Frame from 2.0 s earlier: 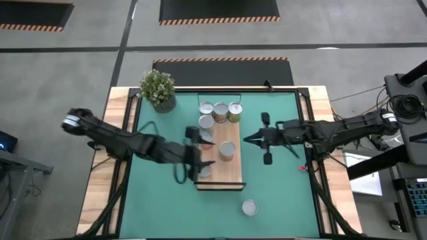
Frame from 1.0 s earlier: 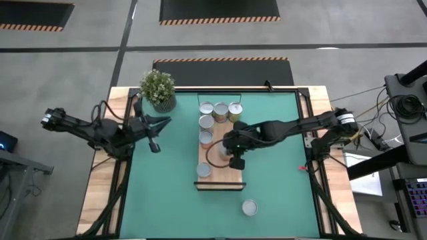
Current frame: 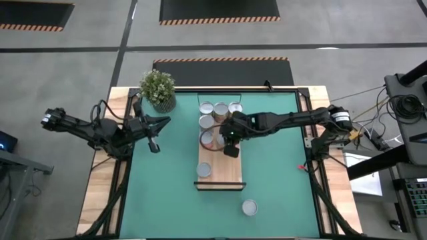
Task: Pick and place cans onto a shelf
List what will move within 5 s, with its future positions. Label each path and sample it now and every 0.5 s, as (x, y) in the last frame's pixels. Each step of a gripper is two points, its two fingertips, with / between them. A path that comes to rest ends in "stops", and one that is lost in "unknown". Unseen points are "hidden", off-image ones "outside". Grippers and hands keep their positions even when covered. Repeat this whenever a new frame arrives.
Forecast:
tall orange can: (223, 141) (223, 135) (222, 129) stops
robot's right gripper: (226, 136)/(226, 136) (224, 129)/(224, 129) (224, 122)/(224, 122) (223, 121)/(223, 121) (220, 121)/(220, 121) (219, 122)/(219, 122) (219, 122)/(219, 122) (219, 121)/(219, 121) stops

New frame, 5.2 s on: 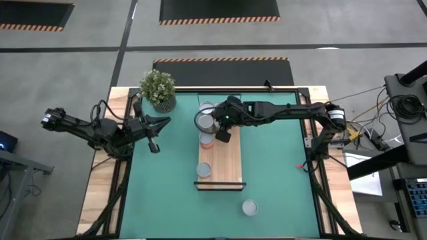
robot's left gripper: (170, 118)/(170, 118) (173, 122)/(173, 123) (184, 141)/(184, 142) (190, 166)/(190, 166) stops
robot's right gripper: (217, 119)/(217, 119) (219, 142)/(219, 142) (235, 182)/(235, 182) (251, 204)/(251, 204) (261, 219)/(261, 219) (261, 211)/(261, 211) (259, 210)/(259, 205) (258, 213)/(258, 197) (258, 212)/(258, 195) (255, 213)/(256, 197) (254, 217)/(254, 201)

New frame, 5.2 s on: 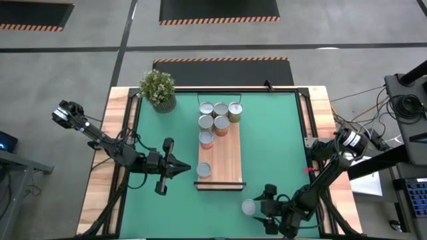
short silver can: (249, 207) (248, 207) (248, 208) (245, 208) (243, 208) (243, 207) (243, 207) (242, 209) (239, 211) (237, 212) (236, 214)
robot's left gripper: (190, 167)/(190, 167) (190, 167)/(190, 167) (190, 167)/(190, 167) (190, 167)/(190, 167) (190, 168)/(190, 168) (211, 199)/(211, 199) (217, 206)/(217, 206) (220, 208)/(220, 208) (223, 215)/(223, 215) (229, 221)/(229, 221) (230, 221)/(230, 221)
robot's right gripper: (254, 217)/(254, 201) (251, 217)/(251, 201) (251, 217)/(251, 202) (251, 215)/(251, 204) (251, 214)/(251, 204) (250, 215)/(250, 201) (250, 215)/(249, 200) (246, 217)/(245, 203) (242, 219)/(240, 205) (241, 220)/(238, 205) (240, 222)/(237, 208)

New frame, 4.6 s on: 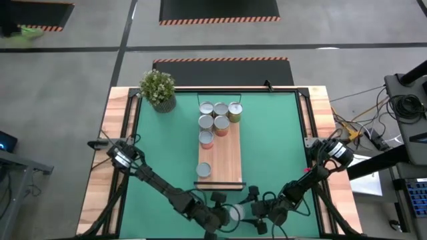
short silver can: (237, 212) (236, 215) (236, 215) (236, 214) (236, 214) (239, 216) (241, 207) (241, 190) (241, 173) (245, 155) (242, 156)
robot's left gripper: (229, 221)/(229, 221) (230, 221)/(230, 221) (230, 221)/(230, 221) (229, 220)/(229, 220) (230, 220)/(230, 220) (228, 223)/(228, 223) (219, 233)/(219, 233) (206, 216)/(206, 216) (195, 194)/(195, 194) (188, 185)/(188, 185) (189, 185)/(189, 185)
robot's right gripper: (241, 220)/(238, 205) (240, 222)/(237, 208) (239, 221)/(237, 210) (239, 223)/(235, 207) (238, 223)/(234, 207) (240, 222)/(237, 209) (246, 228)/(241, 214) (244, 221)/(241, 205) (241, 182)/(243, 166) (243, 162)/(246, 148) (240, 163)/(243, 151)

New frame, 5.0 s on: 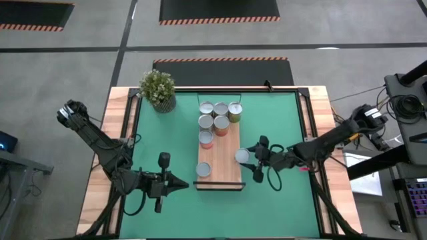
short silver can: (242, 156) (234, 165) (233, 166) (233, 167) (233, 167) (233, 167) (228, 170) (225, 173) stops
robot's left gripper: (189, 185)/(189, 185) (189, 185)/(189, 185) (189, 185)/(189, 185) (189, 185)/(189, 185) (189, 185)/(189, 185) (189, 186)/(189, 186) (180, 189)/(180, 189) (179, 191)/(179, 191) (179, 191)/(179, 191) (188, 179)/(188, 179) (206, 165)/(206, 165)
robot's right gripper: (240, 163)/(243, 151) (233, 171)/(234, 159) (232, 173)/(233, 161) (232, 174)/(233, 159) (236, 172)/(237, 157) (245, 157)/(246, 151) (241, 161)/(241, 161) (234, 163)/(234, 163) (226, 156)/(226, 156) (232, 174)/(232, 174) (246, 170)/(246, 170)

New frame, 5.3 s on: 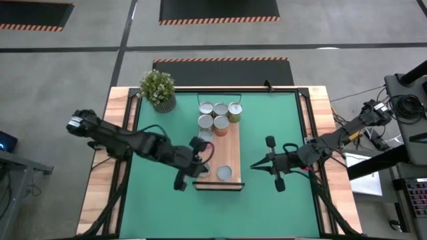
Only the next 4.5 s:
robot's left gripper: (208, 170)/(208, 170) (221, 164)/(221, 164) (211, 160)/(211, 160) (196, 154)/(196, 154) (187, 150)/(187, 150) stops
robot's right gripper: (250, 168)/(250, 168) (250, 167)/(250, 167) (245, 156)/(245, 156) (227, 161)/(227, 161) (223, 166)/(223, 166) stops

